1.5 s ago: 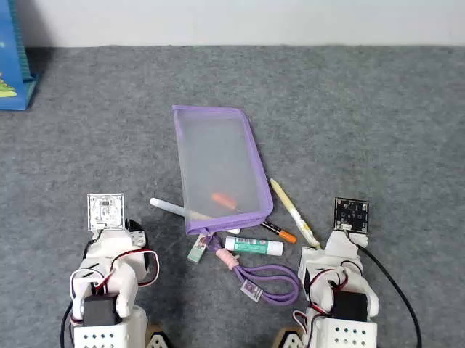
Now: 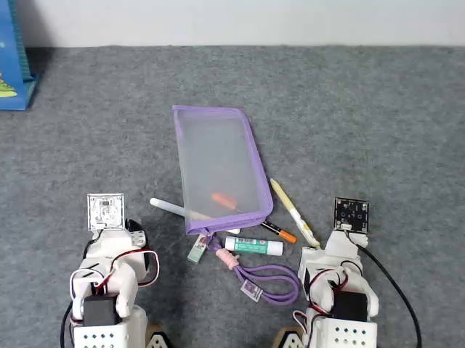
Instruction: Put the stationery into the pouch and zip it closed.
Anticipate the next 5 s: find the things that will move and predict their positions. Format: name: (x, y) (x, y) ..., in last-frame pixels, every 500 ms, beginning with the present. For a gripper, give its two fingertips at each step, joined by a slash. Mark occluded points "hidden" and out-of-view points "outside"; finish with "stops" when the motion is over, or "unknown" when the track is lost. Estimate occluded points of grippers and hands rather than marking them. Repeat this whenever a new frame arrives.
yellow pen: (295, 214) (295, 214) (295, 214) (295, 214) (301, 207) stops
right gripper: (319, 249)/(326, 249) (319, 249)/(326, 249) (319, 249)/(326, 249) (319, 248)/(326, 248) (321, 234)/(336, 228) (314, 226)/(343, 211) (282, 228)/(312, 212) (241, 243)/(270, 223) (225, 261)/(253, 240) (226, 269)/(251, 249) (230, 272)/(247, 257)

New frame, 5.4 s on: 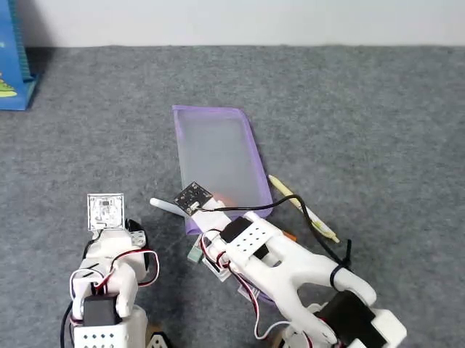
purple mesh zipper pouch: (221, 170) (221, 168) (222, 170) (222, 173) (223, 174) (224, 177) (224, 180) (224, 180) (224, 178) stops
left gripper: (122, 221)/(129, 220) (122, 221)/(129, 220) (122, 221)/(129, 220) (126, 222)/(136, 223) (135, 223)/(153, 230) (142, 223)/(179, 232) (160, 226)/(205, 240) (168, 225)/(211, 241) (165, 221)/(207, 234) (166, 216)/(187, 224) (167, 214)/(173, 217)
right gripper: (234, 269)/(241, 262) (222, 251)/(229, 245) (215, 241)/(222, 235) (215, 245)/(223, 238) (216, 247)/(226, 240) (220, 242)/(230, 235) (220, 236)/(231, 230) (220, 240)/(231, 234) (222, 249)/(233, 241) (226, 250)/(238, 242) (245, 242)/(256, 235)

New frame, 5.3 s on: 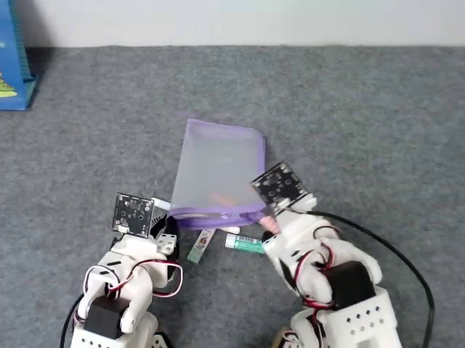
purple mesh zipper pouch: (219, 175) (221, 176) (221, 178) (218, 180) (216, 180) (206, 182) (182, 184) (174, 183) (181, 184) (171, 176) (162, 177)
left gripper: (166, 214)/(172, 217) (166, 213)/(180, 219) (168, 213)/(195, 223) (167, 211)/(204, 226) (161, 210)/(188, 223) (150, 208)/(166, 218) (128, 202)/(135, 207) (118, 195)/(125, 202) (126, 189)/(132, 194) (122, 180)/(130, 183) (118, 177)/(126, 180)
right gripper: (267, 231)/(278, 225) (265, 232)/(276, 225) (258, 234)/(269, 227) (251, 234)/(265, 226) (257, 228)/(272, 221) (269, 221)/(290, 213) (291, 210)/(321, 201) (297, 194)/(328, 188) (288, 186)/(317, 180) (280, 188)/(306, 179) (275, 191)/(297, 180)

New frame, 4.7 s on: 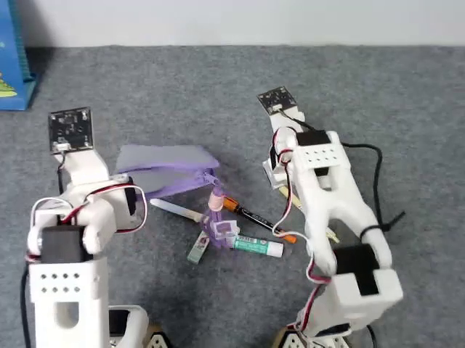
purple mesh zipper pouch: (164, 172) (161, 180) (161, 181) (171, 185) (171, 186) (170, 185) (170, 184) (169, 185) (168, 186) (156, 186) (144, 186)
yellow pen: (304, 209) (304, 209) (304, 209) (302, 212) (309, 225) (255, 184) (212, 145) hidden (157, 189) (147, 191) (137, 191)
left gripper: (120, 177)/(128, 179) (116, 178)/(124, 181) (117, 178)/(125, 181) (128, 187)/(135, 191) (126, 181)/(134, 184) (127, 179)/(135, 182) (128, 178)/(136, 181) (128, 179)/(136, 182) (128, 179)/(136, 182) (113, 178)/(121, 181) (98, 177)/(106, 180)
right gripper: (277, 189)/(302, 179) (273, 192)/(294, 181) (278, 189)/(285, 184) (280, 183)/(287, 179) (289, 183)/(298, 179) (253, 138)/(269, 136) (216, 102)/(234, 101) (173, 129)/(194, 123) (192, 158)/(220, 146) (243, 185)/(274, 172) (250, 209)/(279, 195)

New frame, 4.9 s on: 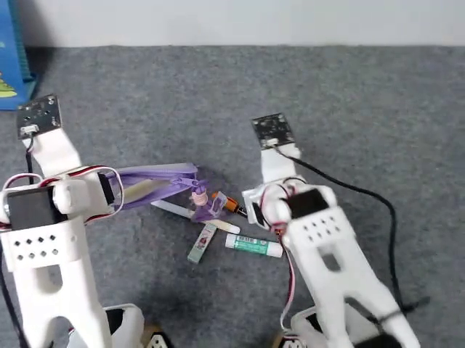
purple mesh zipper pouch: (144, 186) (144, 186) (146, 185) (153, 184) (156, 183) (156, 183) (156, 183) (156, 183) (154, 183) (144, 184) (135, 185)
yellow pen: (137, 191) (137, 191) (138, 190) (144, 189) (147, 188) (147, 188) (147, 188) (147, 188) (145, 189) (134, 192) (124, 195)
orange and black marker: (254, 217) (252, 218) (254, 218) (271, 214) (278, 202) (226, 189) (176, 176) (160, 172) (154, 185) (140, 186) (128, 187)
green and white glue stick: (254, 246) (252, 249) (243, 258) (213, 289) stops
left gripper: (98, 177)/(106, 180) (98, 177)/(106, 180) (100, 177)/(108, 180) (110, 177)/(118, 180) (113, 177)/(121, 180) (113, 177)/(121, 180) (113, 177)/(121, 180) (113, 177)/(121, 180) (110, 177)/(118, 180) (97, 178)/(105, 181) (86, 178)/(94, 181)
right gripper: (251, 209)/(283, 194) (242, 211)/(262, 200) (239, 210)/(249, 203) (257, 194)/(267, 190) (262, 175)/(275, 171) (211, 173)/(225, 165) (161, 159)/(175, 151) (146, 156)/(160, 148) (157, 178)/(173, 169) (196, 189)/(219, 179) (227, 204)/(256, 192)

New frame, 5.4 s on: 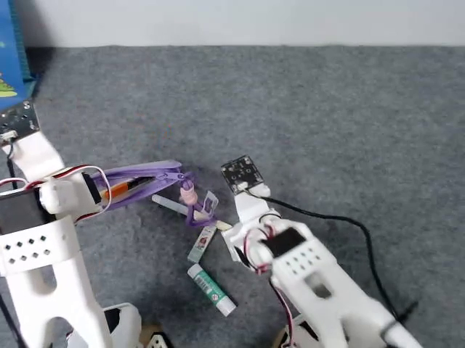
pale white and cream pen: (195, 214) (195, 214) (220, 216) (244, 218) (264, 220) (267, 222) hidden hidden (264, 224) (230, 208) (186, 189)
right gripper: (228, 228)/(253, 212) (222, 232)/(236, 220) (244, 236)/(256, 226) (266, 239)/(275, 232) (282, 242)/(292, 234) (271, 236)/(291, 222) (244, 218)/(264, 202) (244, 209)/(254, 200) (245, 202)/(253, 196) (207, 183)/(218, 175) (159, 162)/(174, 152)

